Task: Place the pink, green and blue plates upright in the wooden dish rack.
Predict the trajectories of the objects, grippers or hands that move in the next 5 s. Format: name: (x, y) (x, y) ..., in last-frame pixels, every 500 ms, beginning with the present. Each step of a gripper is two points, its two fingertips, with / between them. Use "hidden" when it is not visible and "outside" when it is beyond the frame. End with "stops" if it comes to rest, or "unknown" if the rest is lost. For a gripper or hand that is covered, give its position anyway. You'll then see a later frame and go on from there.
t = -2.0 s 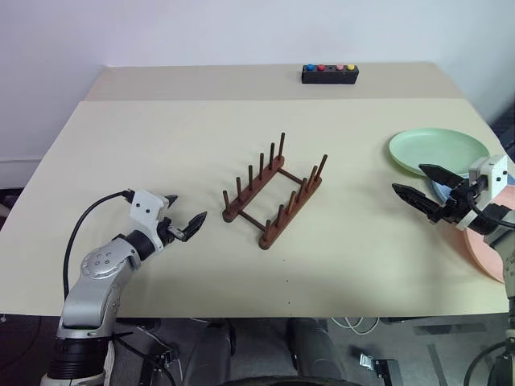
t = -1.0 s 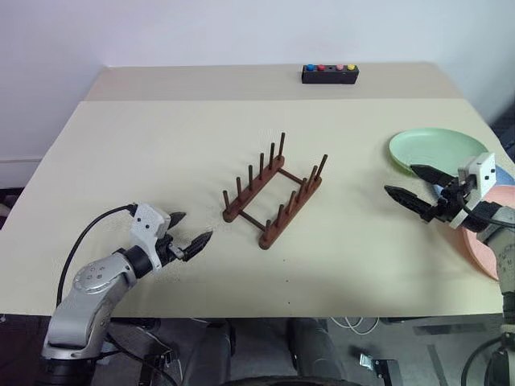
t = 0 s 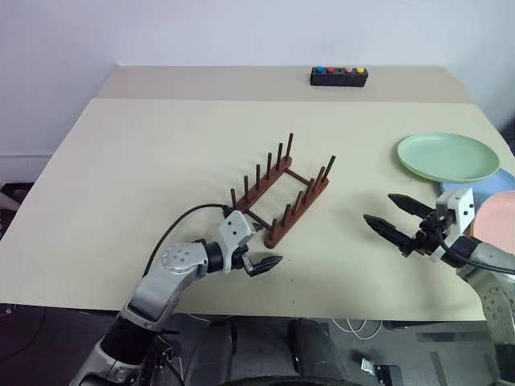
wooden dish rack: (281, 195) (295, 191) (299, 185) (322, 185) (320, 184) (321, 185) (319, 180) (318, 174) stops
left gripper: (264, 227)/(283, 257) (267, 229)/(271, 237) (260, 216)/(266, 228) (277, 207)/(280, 219) (255, 201)/(261, 221) (273, 226)/(275, 232) (280, 215)/(281, 217) (273, 201)/(274, 203) (274, 216)/(276, 218) (278, 226)/(279, 228) (303, 236)/(304, 239)
right gripper: (363, 215)/(388, 195) (364, 218)/(389, 198) (357, 229)/(380, 207) (355, 235)/(379, 213) (354, 227)/(375, 210) (364, 229)/(370, 223) (357, 213)/(360, 211) (353, 207)/(356, 204) (371, 221)/(379, 214) (385, 218)/(417, 193) (447, 224)/(484, 216)

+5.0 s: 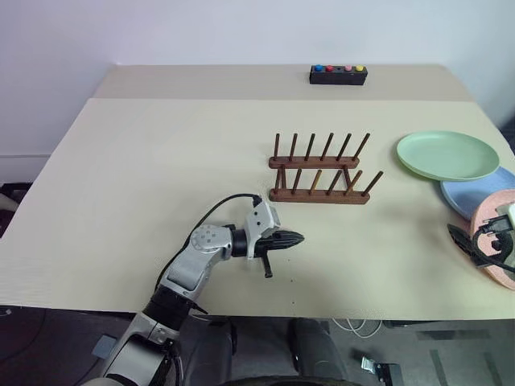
pink plate: (513, 240) (513, 240) (513, 236) (509, 193) (513, 142) (437, 55) (381, 88) (377, 112) (377, 127) (377, 144) (373, 145)
left gripper: (303, 236)/(304, 239) (304, 230)/(305, 232) (310, 215)/(310, 217) (309, 216)/(309, 218) (308, 217)/(309, 220) (303, 216)/(303, 219) (295, 212)/(296, 215) (290, 213)/(291, 215) stops
right gripper: (447, 224)/(484, 216) (446, 231)/(484, 219) (451, 235)/(475, 228) (480, 200)/(486, 196) (499, 159)/(504, 156) (411, 79)/(418, 77) (387, 97)/(394, 96) (386, 111)/(391, 110) (389, 112)/(395, 111) (395, 107)/(403, 106) (431, 108)/(443, 104)

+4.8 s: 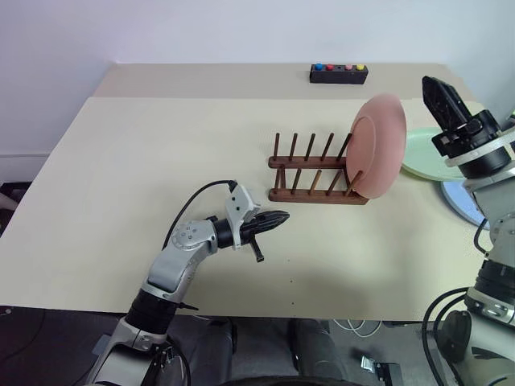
green plate: (443, 155) (435, 150) (435, 150) (434, 148) (444, 152) (480, 75) (445, 20) (368, 54) (338, 99) (336, 122) (334, 132)
blue plate: (487, 198) (480, 191) (480, 191) (481, 190) (480, 184) (480, 186) (481, 188) (484, 190) stops
left gripper: (289, 213)/(290, 216) (290, 214)/(291, 216) (291, 212)/(292, 215) (291, 212)/(292, 215) (291, 212)/(291, 215) (289, 212)/(290, 214) (277, 208)/(278, 211) (261, 203)/(263, 206) stops
right gripper: (422, 78)/(430, 77) (443, 154)/(463, 143) (412, 178)/(424, 164) (414, 179)/(422, 170) (416, 179)/(421, 173) (444, 118)/(450, 114) (422, 39)/(428, 36) (366, 53)/(372, 52) (344, 96)/(350, 95) (344, 102)/(349, 101) (344, 103)/(348, 102)

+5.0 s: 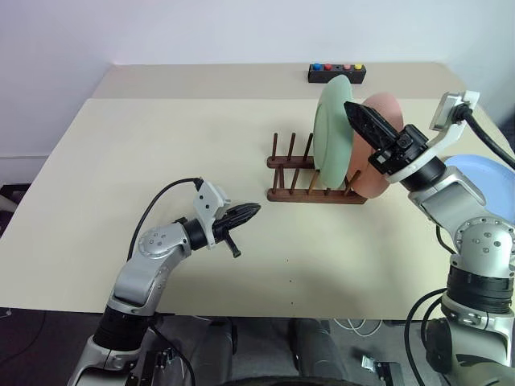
green plate: (334, 132) (335, 143) (338, 145) (336, 144) (334, 144) (328, 143) stops
blue plate: (486, 191) (486, 191) (492, 195) (490, 193) (488, 192) (495, 134) (419, 62) (296, 23) (294, 70) (292, 104) (288, 124)
left gripper: (260, 204)/(262, 207) (260, 205)/(262, 207) (263, 207)/(265, 209) (268, 213)/(269, 215) (272, 219)/(273, 222) (273, 220)/(274, 222) (263, 216)/(264, 218) (240, 209)/(241, 211) (235, 208)/(236, 210) stops
right gripper: (344, 103)/(348, 102) (352, 101)/(364, 98) (429, 74)/(449, 64) (438, 135)/(456, 126) (447, 197)/(464, 187) (457, 154)/(464, 150) (395, 76)/(401, 73) (297, 9)/(303, 6) (295, 56)/(300, 54) (293, 90)/(297, 88) (288, 97)/(293, 95)

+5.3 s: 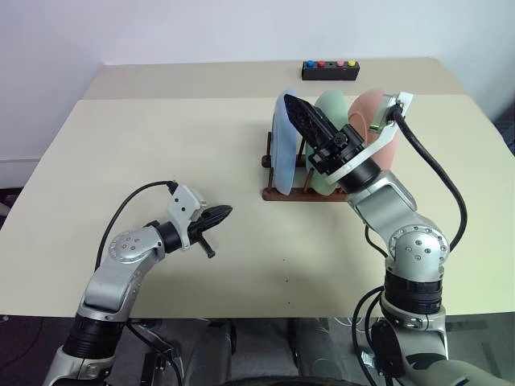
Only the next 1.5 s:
left gripper: (232, 207)/(233, 210) (232, 200)/(234, 203) (233, 192)/(234, 195) (228, 187)/(229, 190)
right gripper: (284, 96)/(289, 95) (327, 129)/(338, 123) (381, 169)/(399, 157) (418, 207)/(443, 192)

